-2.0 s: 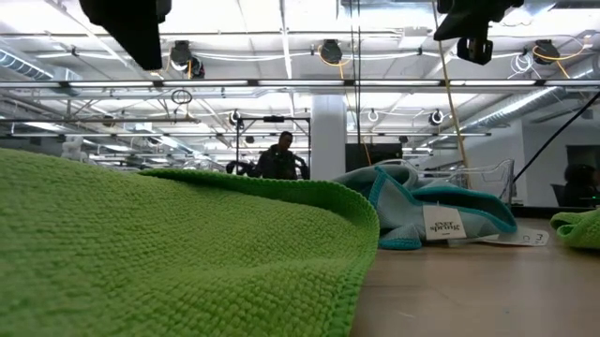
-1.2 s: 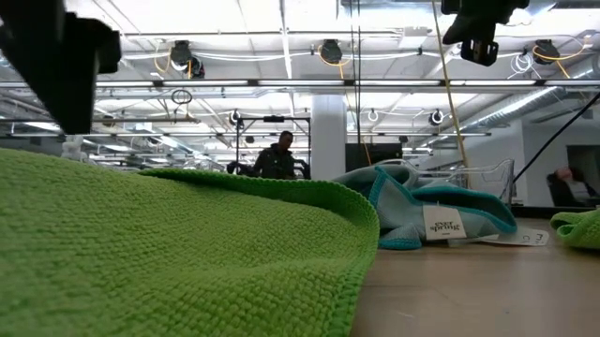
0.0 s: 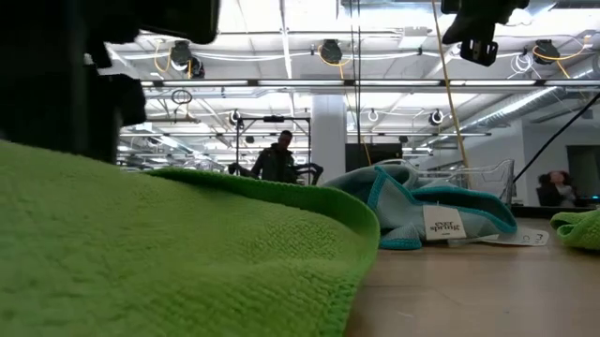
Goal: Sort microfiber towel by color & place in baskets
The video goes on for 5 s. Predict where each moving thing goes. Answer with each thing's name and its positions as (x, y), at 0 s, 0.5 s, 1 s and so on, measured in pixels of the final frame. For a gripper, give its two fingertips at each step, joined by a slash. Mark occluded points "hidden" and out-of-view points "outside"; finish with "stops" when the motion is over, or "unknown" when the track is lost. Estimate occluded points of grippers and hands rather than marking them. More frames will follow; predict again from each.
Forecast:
green microfiber towel: (167, 249) (167, 250) (161, 251) (159, 234) (168, 197) (197, 172) (222, 163) (242, 157) (257, 149) (260, 146) (267, 143)
robot's left gripper: (108, 210)/(77, 182) (114, 219)/(100, 203) (92, 229)/(69, 222) (137, 173)/(137, 172) (217, 56)/(217, 56) (232, 41)/(232, 41) (261, 22)/(261, 22) (268, 16)/(269, 15) (271, 10)/(271, 10) (271, 11)/(271, 11) (266, 20)/(267, 19)
robot's right gripper: (444, 40)/(444, 40) (441, 38)/(441, 38) (442, 39)/(442, 39) (438, 38)/(438, 38) (418, 51)/(418, 51) (379, 51)/(382, 67) (317, 51)/(322, 79) (266, 71)/(275, 99) (258, 95)/(268, 117) (269, 115)/(272, 121) (281, 95)/(281, 96)

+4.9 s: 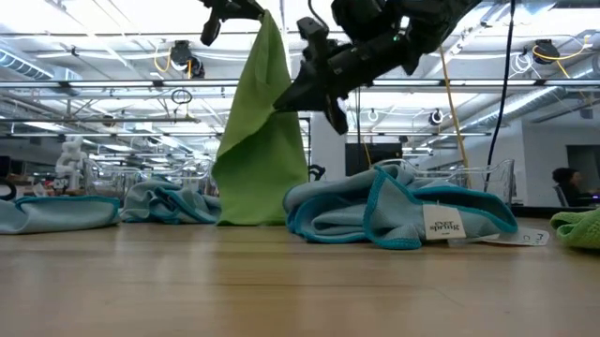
green microfiber towel: (262, 145) (287, 133) (307, 105) (313, 101) (320, 96) (323, 102) (321, 122) (345, 100) (363, 105) (354, 135) (339, 168)
robot's left gripper: (268, 18)/(268, 17) (265, 20)/(265, 19) outside (236, 22)/(236, 21) outside outside (253, 33)/(253, 32) outside outside (224, 68)/(224, 66) (240, 103)/(240, 103)
robot's right gripper: (273, 106)/(274, 106) (324, 57)/(324, 57) (340, 22)/(340, 22) (367, 13)/(367, 13) outside outside (413, 54)/(413, 54) outside outside (487, 120)/(487, 120) (457, 156)/(457, 156)

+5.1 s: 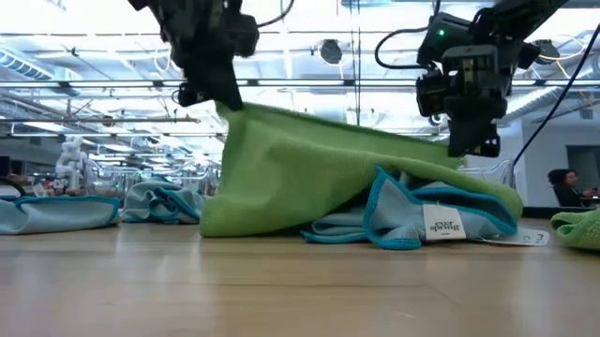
green microfiber towel: (337, 172) (337, 185) (337, 187) (337, 190) (341, 194) (342, 195) (342, 195) (342, 195) (340, 197) (333, 199) (333, 199)
robot's left gripper: (238, 116)/(239, 115) (241, 140)/(241, 139) (241, 143)/(241, 142) (243, 145)/(244, 144) (239, 149)/(248, 143) (221, 155)/(235, 143) (232, 150)/(243, 135) (235, 192)/(241, 186) (227, 212)/(235, 211) (229, 174)/(240, 169) (215, 175)/(230, 165)
robot's right gripper: (454, 159)/(454, 159) (440, 176)/(440, 176) (430, 187)/(430, 187) (427, 188)/(428, 189) (425, 186)/(430, 192) (423, 181)/(430, 187) (424, 168)/(426, 171) (423, 204)/(423, 204) (415, 216)/(415, 216) (404, 183)/(404, 183) (426, 172)/(426, 172)

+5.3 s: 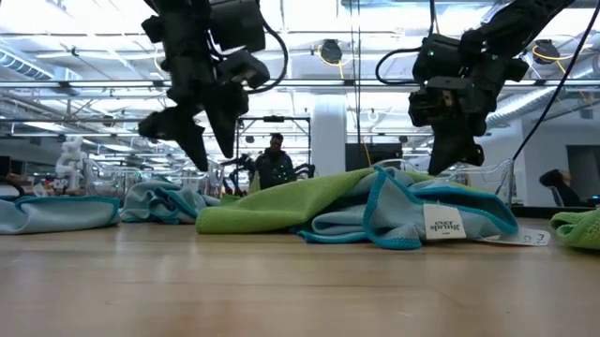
robot's left gripper: (204, 170)/(228, 157) (189, 177)/(230, 161) (191, 222)/(247, 206) (188, 238)/(240, 223) (189, 243)/(222, 233) (202, 241)/(204, 240) (200, 241)/(200, 241) (199, 241)/(200, 241) (198, 241)/(204, 241) (161, 197)/(194, 188) (150, 131)/(168, 119)
robot's right gripper: (431, 172)/(431, 172) (433, 168)/(433, 168) (466, 172)/(466, 172) (474, 172)/(474, 172) (476, 172)/(476, 172) (473, 171)/(473, 171) (454, 166)/(454, 166) (449, 148)/(449, 150) (435, 129)/(439, 143) (466, 154)/(479, 176) (411, 151)/(436, 172)

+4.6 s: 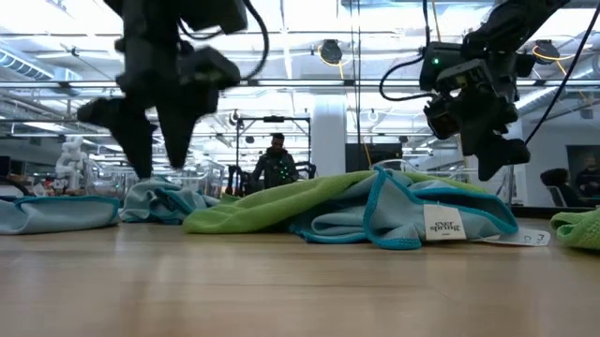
robot's left gripper: (147, 176)/(178, 166) (158, 132)/(173, 121) (172, 138)/(184, 127) (206, 129)/(223, 113) (254, 102)/(271, 83) (274, 108)/(287, 90) (261, 119)/(275, 98) (259, 121)/(274, 101) (255, 123)/(270, 103) stops
robot's right gripper: (467, 155)/(483, 177) (405, 159)/(432, 178) (386, 184)/(412, 201) (409, 187)/(433, 204) (411, 186)/(430, 204) (408, 183)/(430, 202) (392, 182)/(429, 206) (394, 187)/(431, 209) (393, 189)/(427, 209) (399, 205)/(432, 227) (385, 214)/(405, 232)

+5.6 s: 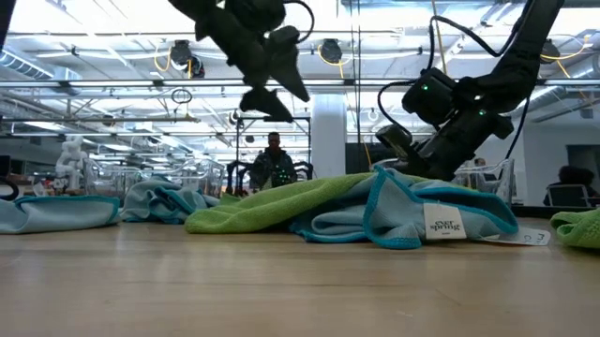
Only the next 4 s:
robot's left gripper: (293, 120)/(308, 98) (347, 161)/(359, 142) (367, 181)/(376, 167) (372, 187)/(373, 185) (359, 183)/(359, 183) (355, 182)/(355, 182) (354, 183)/(354, 183) (352, 183)/(352, 183) (345, 188)/(345, 188)
robot's right gripper: (391, 222)/(392, 223) (378, 193)/(378, 193) (368, 178)/(368, 179) (361, 169)/(362, 170) (398, 157)/(417, 181) (420, 180)/(454, 212) (424, 191)/(458, 225) (414, 208)/(434, 230) (419, 215)/(420, 216)

